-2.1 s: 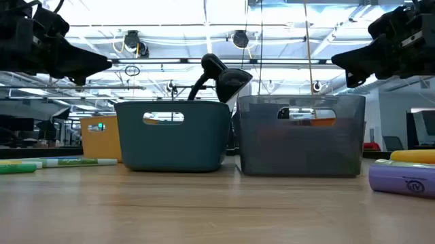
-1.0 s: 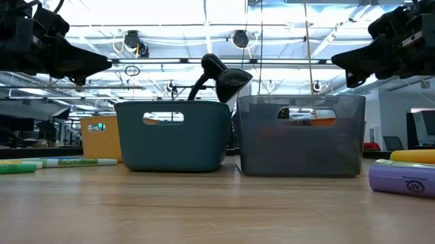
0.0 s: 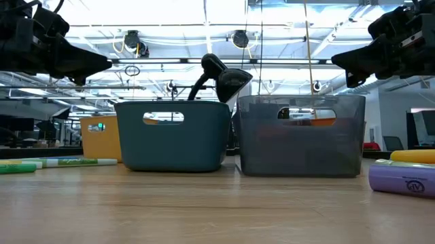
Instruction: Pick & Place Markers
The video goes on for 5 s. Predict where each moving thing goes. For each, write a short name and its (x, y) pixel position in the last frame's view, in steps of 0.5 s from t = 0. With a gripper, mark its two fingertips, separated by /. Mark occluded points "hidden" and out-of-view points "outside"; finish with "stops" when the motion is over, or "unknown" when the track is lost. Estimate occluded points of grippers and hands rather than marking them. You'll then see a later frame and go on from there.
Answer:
robot's right gripper: (334, 79)/(334, 79) (334, 79)/(334, 79) (334, 79)/(334, 79) (334, 74)/(333, 75) (327, 54)/(327, 54) (337, 31)/(336, 32) outside outside outside outside outside

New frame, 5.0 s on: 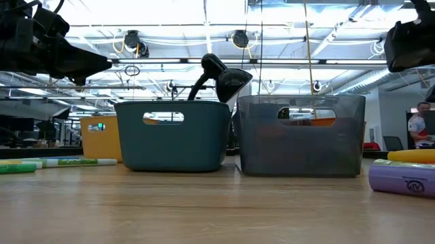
yellow-capped marker: (427, 157) (427, 156) (421, 127) (406, 43) (313, 4) (280, 20) (264, 17) (240, 20) hidden (234, 3) (235, 2)
robot's left gripper: (111, 64)/(106, 60) (111, 64)/(106, 60) (111, 64)/(106, 60) (111, 64)/(106, 60) (111, 60)/(106, 55) (109, 33)/(103, 24) (114, 49)/(115, 43) (160, 41)/(161, 34) (229, 7)/outside outside outside
robot's right gripper: outside outside outside (430, 44)/(429, 47) (298, 7)/(297, 9) (276, 37)/(276, 38) (262, 36)/(262, 37) (237, 39)/(237, 40) (228, 19)/(228, 20) (228, 16)/(228, 16) (229, 11)/(229, 12)

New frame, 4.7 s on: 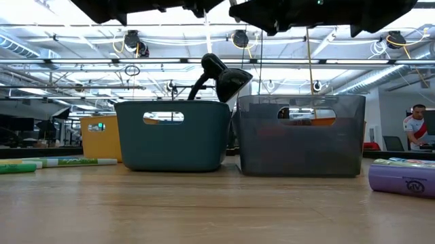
yellow-capped marker: (234, 3) (235, 2) (227, 6) (169, 51) hidden hidden hidden hidden hidden hidden hidden
robot's left gripper: outside outside outside (172, 54)/(173, 54) (153, 107)/(155, 107) (150, 114)/(156, 113) (150, 113)/(156, 113) (184, 85)/(188, 85) (199, 56)/(203, 60) (199, 56)/(203, 59) (197, 61)/(201, 63)
robot's right gripper: (228, 15)/(228, 16) (229, 11)/(229, 12) (229, 16)/(229, 17) (259, 40)/(262, 45) (268, 39)/(271, 46) (269, 38)/(270, 45) (311, 37)/(306, 49) (417, 111)/(430, 117) outside outside outside

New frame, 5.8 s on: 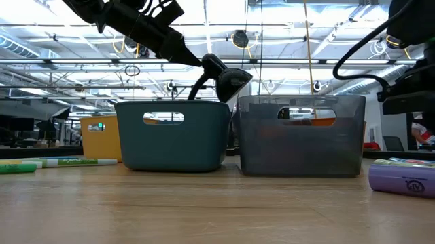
green-capped marker: hidden hidden (393, 121) (308, 40) (265, 6) (257, 2) (242, 7) (219, 15) (190, 33) (151, 79) hidden
robot's left gripper: (197, 61)/(201, 63) (198, 60)/(202, 62) (199, 57)/(203, 59) (215, 25)/(214, 16) outside outside outside outside (189, 45)/(190, 45) (153, 98)/(154, 97) (149, 109)/(156, 107)
robot's right gripper: outside outside (361, 117)/(363, 118) (290, 26)/(291, 27) outside outside outside outside (278, 9)/(282, 13) (277, 1)/(280, 5) (277, 4)/(281, 7)

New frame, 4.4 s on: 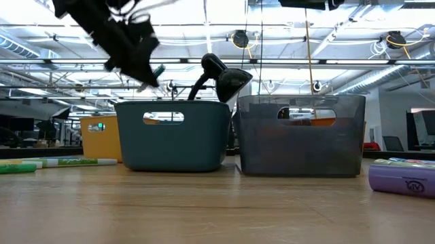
robot's left gripper: (157, 87)/(158, 87) (149, 109)/(156, 107) (155, 105)/(161, 103) (191, 66)/(194, 60) (197, 18)/(188, 6) (196, 7)/outside (203, 27)/(199, 24) (206, 24)/(202, 28) (207, 20)/(206, 23) stops
robot's right gripper: (277, 2)/(281, 6) (277, 4)/(281, 6) (277, 4)/(281, 7) (277, 4)/(281, 7) outside outside outside outside outside outside outside

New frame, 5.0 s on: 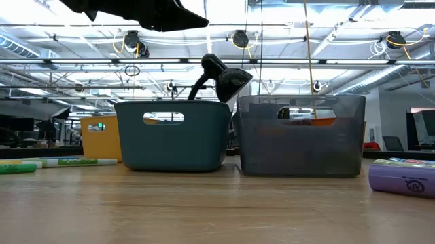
black-capped marker: hidden hidden hidden hidden hidden (297, 20) (272, 3) (264, 6) (261, 7) stops
robot's left gripper: (207, 21)/(206, 22) (207, 22)/(206, 23) (207, 22)/(206, 23) (207, 22)/(206, 23) (207, 22)/(206, 23) (209, 3)/outside outside outside outside outside outside
robot's right gripper: outside outside outside outside outside (324, 36)/(325, 37) outside (256, 5)/(256, 6) (255, 7)/(255, 8) stops

